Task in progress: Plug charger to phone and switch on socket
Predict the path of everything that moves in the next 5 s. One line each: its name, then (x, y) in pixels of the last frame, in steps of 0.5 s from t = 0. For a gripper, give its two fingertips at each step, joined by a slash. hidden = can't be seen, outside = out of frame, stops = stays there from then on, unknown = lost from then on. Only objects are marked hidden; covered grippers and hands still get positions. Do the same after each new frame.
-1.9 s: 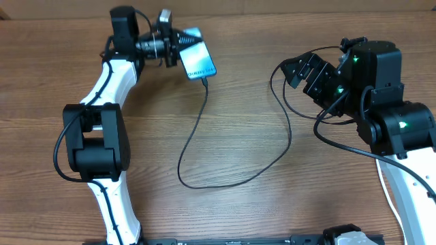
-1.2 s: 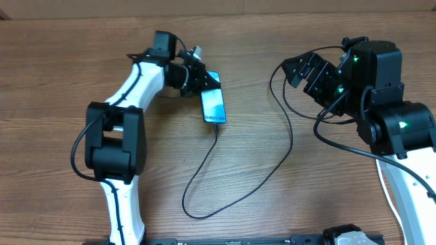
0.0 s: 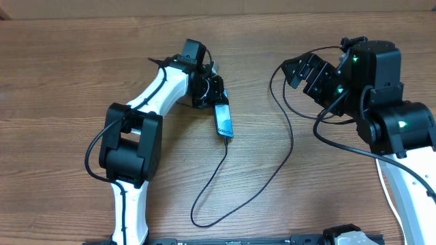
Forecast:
Galaxy smartphone: (223, 114) (226, 116) (229, 120) (231, 123) (232, 125) (233, 125) (233, 125) stops
robot's left gripper: (226, 102)/(226, 102) (230, 105)/(230, 105) (235, 113)/(235, 113) (236, 114)/(236, 114) (235, 114)/(236, 113) (233, 114)/(240, 111) (233, 114)/(241, 111) (230, 113)/(247, 107) (228, 114)/(247, 108) (224, 116)/(244, 109) (220, 117)/(242, 110)

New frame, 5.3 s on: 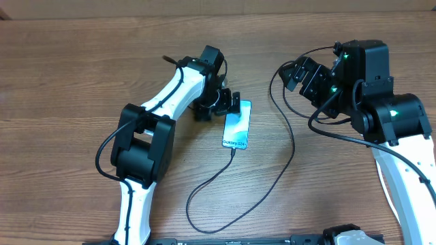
robot's left gripper: (212, 119)/(239, 113) (181, 96)/(214, 96) (154, 81)/(197, 78) stops
robot's right gripper: (283, 73)/(310, 93) (283, 73)/(311, 93) (283, 73)/(311, 93) (283, 74)/(311, 94) (287, 74)/(315, 93) (378, 67)/(400, 92) (394, 55)/(417, 76) (386, 66)/(410, 84) (361, 79)/(383, 94) (356, 85)/(377, 101) (355, 84)/(375, 99)

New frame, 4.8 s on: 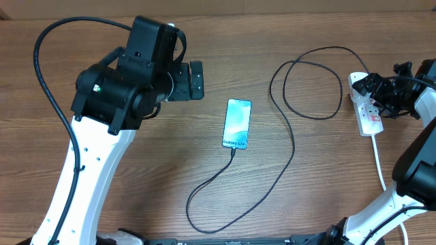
robot's right gripper: (355, 85)/(375, 101) (354, 83)/(375, 99) (353, 84)/(374, 99) (353, 84)/(373, 99) (353, 85)/(373, 100) (351, 84)/(370, 100) (354, 86)/(374, 106) (377, 72)/(401, 94) (400, 74)/(429, 101) (403, 80)/(433, 109) (403, 80)/(433, 109)

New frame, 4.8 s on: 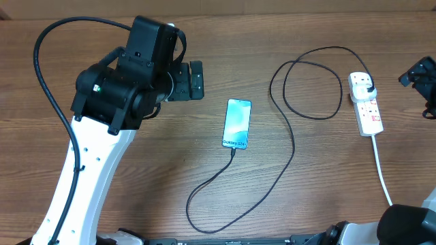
robot's left gripper: (154, 80)/(196, 78) (154, 80)/(196, 78) (154, 80)/(196, 78) (150, 80)/(193, 78) (129, 71)/(173, 66) (104, 83)/(145, 85) (103, 122)/(140, 124) (100, 133)/(137, 133) (111, 141)/(145, 137) (114, 146)/(148, 142) (114, 146)/(148, 142)

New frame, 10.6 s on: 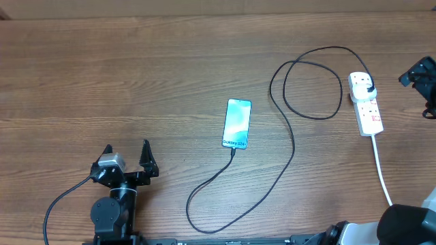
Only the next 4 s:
robot's right gripper: (403, 80)/(433, 109) (403, 80)/(433, 109) (404, 58)/outside (344, 50)/(379, 62) (314, 82)/(348, 82) (309, 118)/(341, 113) (306, 133)/(337, 129) (306, 138)/(337, 136) (305, 139)/(339, 135)

